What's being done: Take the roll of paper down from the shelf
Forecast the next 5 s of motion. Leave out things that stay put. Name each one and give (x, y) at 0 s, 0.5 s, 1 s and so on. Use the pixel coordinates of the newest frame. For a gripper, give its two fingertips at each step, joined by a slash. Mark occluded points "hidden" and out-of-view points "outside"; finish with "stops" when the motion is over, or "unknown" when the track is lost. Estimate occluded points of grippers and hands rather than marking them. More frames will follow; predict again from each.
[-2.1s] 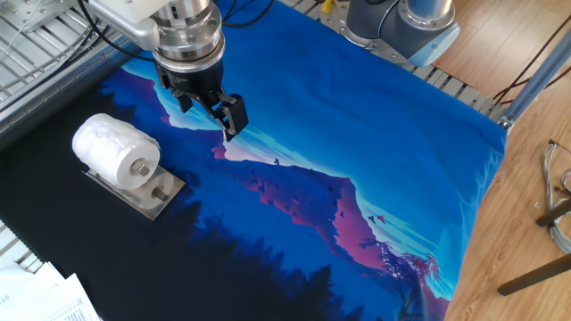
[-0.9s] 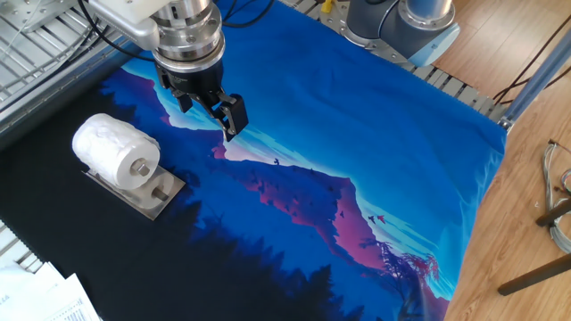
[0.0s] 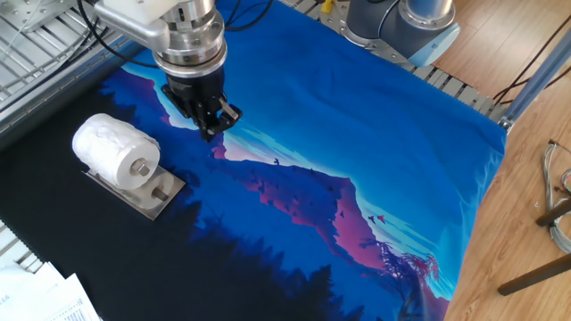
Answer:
gripper: (210, 135)/(208, 135) (208, 134)/(206, 133) (192, 127)/(175, 124) (182, 112)/(156, 114) (188, 106)/(154, 115) (195, 109)/(162, 124) (195, 110)/(163, 127) (193, 108)/(162, 126) (193, 105)/(164, 123) (194, 102)/(166, 121) (198, 102)/(169, 121)

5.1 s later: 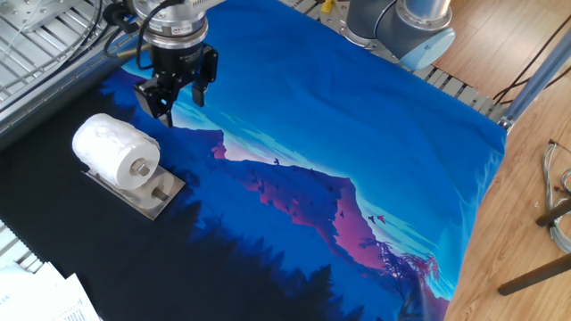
gripper: (198, 102)/(169, 121) (209, 99)/(174, 121) (195, 83)/(162, 113) (160, 77)/(129, 107) (137, 84)/(103, 111) (140, 87)/(103, 112) (142, 89)/(103, 113) (131, 94)/(91, 118) (127, 107)/(85, 130) (131, 120)/(87, 142) (136, 125)/(94, 148)

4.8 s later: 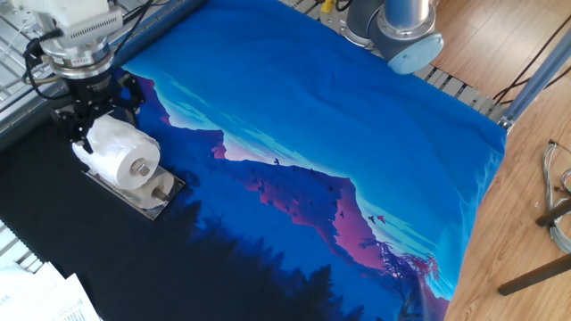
white paper roll: (116, 151) (116, 151) (116, 151) (116, 151) (116, 151) (117, 152) (120, 151) (122, 150) (129, 153) (138, 160) (141, 165)
gripper: (134, 126)/(91, 149) (140, 120)/(100, 145) (133, 129)/(93, 153) (135, 132)/(96, 157) (140, 134)/(101, 159) (141, 136)/(103, 161) (141, 142)/(115, 159) (142, 137)/(111, 158) (151, 140)/(118, 161) (161, 145)/(125, 167) (171, 154)/(131, 178)

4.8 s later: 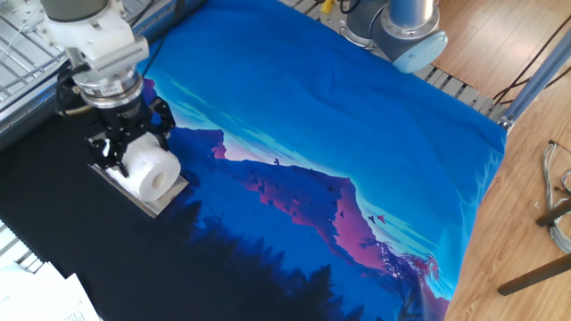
gripper: (165, 148)/(128, 172) (172, 156)/(130, 181) (158, 158)/(113, 181) (151, 157)/(104, 178) (150, 149)/(104, 172) (151, 139)/(106, 163) (156, 142)/(113, 166) (157, 150)/(119, 171) (153, 161)/(129, 175) (152, 160)/(133, 170) (158, 166)/(138, 175)

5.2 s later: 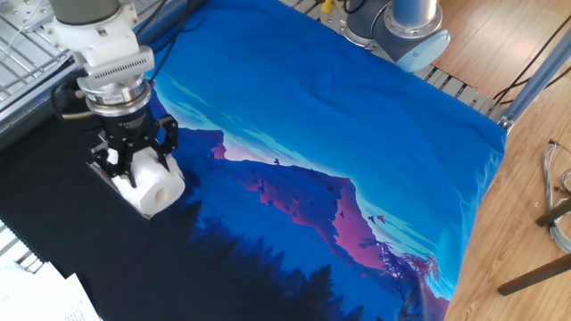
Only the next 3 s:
white paper roll: (146, 177) (156, 192) (165, 206) (173, 220) (178, 228) stops
gripper: (162, 172)/(142, 181) (170, 186)/(149, 195) (184, 196)/(156, 207) (192, 195)/(142, 214) (179, 200)/(160, 207) (167, 181)/(166, 181) (151, 171)/(150, 171)

